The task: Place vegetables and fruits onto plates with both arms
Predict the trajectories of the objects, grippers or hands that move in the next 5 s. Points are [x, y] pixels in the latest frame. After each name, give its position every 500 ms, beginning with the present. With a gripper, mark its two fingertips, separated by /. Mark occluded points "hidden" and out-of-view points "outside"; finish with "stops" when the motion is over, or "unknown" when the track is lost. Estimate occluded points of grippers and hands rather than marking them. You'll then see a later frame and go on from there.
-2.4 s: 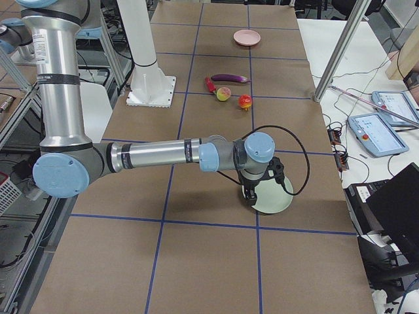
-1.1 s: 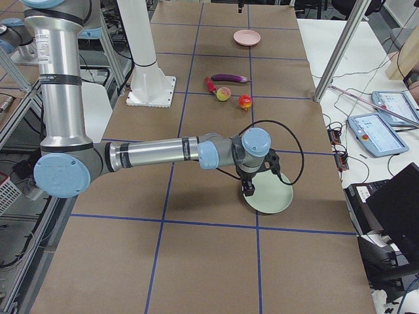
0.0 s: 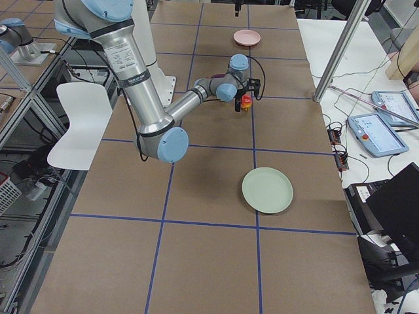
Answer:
red pomegranate: [245, 102] [245, 102] [245, 102] [246, 103] [255, 110] [264, 117] [271, 129] [269, 166] [258, 184] [254, 191] [253, 194]
robot's left gripper: [238, 12]/[236, 17] [238, 12]/[235, 17] [238, 12]/[235, 17] [238, 12]/[236, 17] [238, 12]/[235, 17] [238, 11]/[236, 17] [236, 18]/[234, 23] [236, 37]/[235, 43] [237, 56]/[235, 63] [236, 70]/[234, 77] [232, 74]/[230, 81]
robot's right gripper: [240, 98]/[238, 112] [245, 91]/[241, 104] [247, 91]/[244, 103] [246, 96]/[243, 107] [246, 97]/[243, 107] [260, 99]/[258, 110] [273, 123]/[273, 136] [267, 159]/[268, 174] [255, 179]/[256, 195] [255, 175]/[257, 193] [257, 164]/[259, 183]

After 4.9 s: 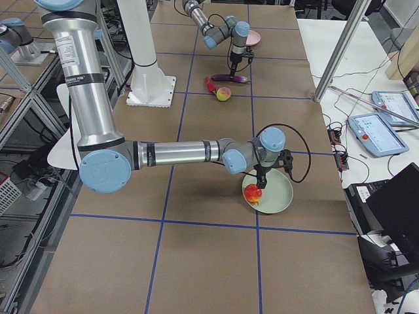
purple eggplant: [230, 78] [232, 75] [241, 63] [253, 44] [254, 41] [255, 37] stops
robot's left gripper: [232, 74]/[230, 80] [231, 76]/[229, 80] [241, 62]/[241, 65] [253, 43]/[253, 45] [258, 33]/[258, 36] [255, 30]/[255, 34] [255, 25]/[255, 31] [255, 21]/[255, 26] stops
robot's right gripper: [257, 166]/[259, 185] [259, 151]/[260, 170] [251, 121]/[249, 138] [238, 96]/[233, 110] [233, 92]/[228, 106] [230, 92]/[225, 106] [226, 92]/[221, 106] [226, 87]/[218, 99] [230, 85]/[219, 95] [230, 88]/[219, 98] [228, 89]/[219, 97]

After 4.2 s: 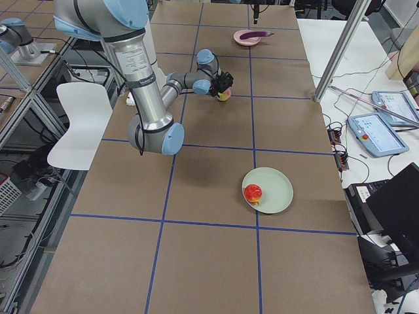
yellow-pink peach: [223, 94] [226, 92] [229, 90] [240, 104] [258, 137] [277, 170] [278, 179] [277, 185] [276, 190] [276, 193] [278, 194]
robot's left gripper: [254, 20]/[254, 25] [253, 19]/[253, 24] [252, 22]/[253, 26] [238, 44]/[242, 49] [224, 62]/[228, 68] [219, 66]/[223, 73] [214, 70]/[218, 78] [211, 72]/[216, 80] [212, 73]/[212, 81] [214, 72]/[208, 79] [210, 72]/[202, 78]
robot's right gripper: [230, 86]/[219, 96] [229, 89]/[218, 98] [230, 88]/[221, 96] [249, 92]/[241, 102] [269, 124]/[264, 136] [280, 163]/[279, 176] [277, 178]/[276, 191] [276, 175]/[276, 191] [276, 169]/[276, 186] [278, 169]/[276, 186] [273, 175]/[271, 192]

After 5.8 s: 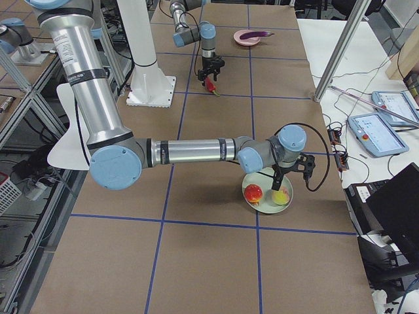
red chili pepper: [211, 86] [211, 86] [211, 86] [211, 86] [213, 84] [227, 67] [243, 45] [246, 40] [248, 34] [249, 37] [249, 40]
robot's left gripper: [214, 82]/[203, 86] [219, 80]/[208, 85] [218, 82]/[208, 87] [214, 84]/[204, 89] [211, 86]/[206, 88] [229, 70]/[226, 73] [246, 45]/[244, 48] [251, 32]/[251, 35] [251, 30]/[251, 33] [251, 30]/[251, 35] [253, 26]/[254, 33]
robot's right gripper: [278, 168]/[273, 187] [261, 164]/[256, 184] [243, 164]/[238, 184] [241, 161]/[235, 180] [240, 158]/[235, 177] [241, 158]/[236, 177] [243, 156]/[238, 174] [241, 148]/[238, 166] [239, 142]/[237, 160] stops

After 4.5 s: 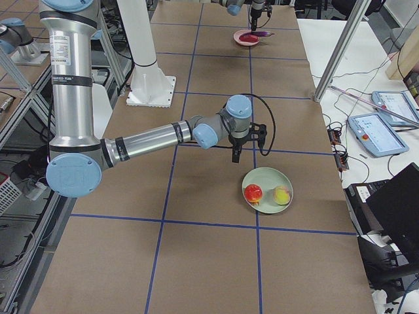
robot's left gripper: [251, 30]/[251, 35] [254, 25]/[254, 32] [253, 12]/[253, 18] outside/[242, 5] outside outside outside outside outside stops
robot's right gripper: [239, 142]/[237, 160] [240, 140]/[237, 158] [243, 144]/[242, 162] [245, 157]/[245, 177] [239, 174]/[240, 195] [233, 180]/[233, 201] [233, 180]/[233, 201] [230, 182]/[230, 203] [226, 180]/[224, 202] stops

